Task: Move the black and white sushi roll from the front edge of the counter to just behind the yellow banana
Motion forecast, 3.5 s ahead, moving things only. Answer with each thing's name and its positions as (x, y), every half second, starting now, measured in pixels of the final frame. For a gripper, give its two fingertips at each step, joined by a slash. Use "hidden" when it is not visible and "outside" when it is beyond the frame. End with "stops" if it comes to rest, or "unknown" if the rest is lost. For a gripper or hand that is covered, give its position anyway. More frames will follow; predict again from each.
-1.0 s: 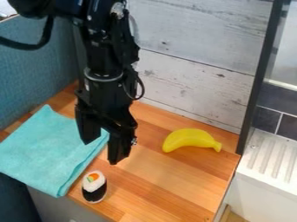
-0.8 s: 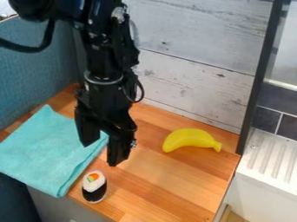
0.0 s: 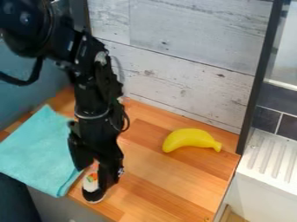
black and white sushi roll: (94, 187) (92, 187) (93, 170) (133, 120) (147, 110) (152, 115) (156, 120) (160, 124)
black robot gripper: (81, 169)/(104, 190) (78, 189)/(96, 204) (82, 178)/(97, 189) (121, 128)/(138, 135) (136, 117)/(152, 124) (134, 116)/(154, 124) (132, 116)/(157, 124) (130, 115)/(158, 124)

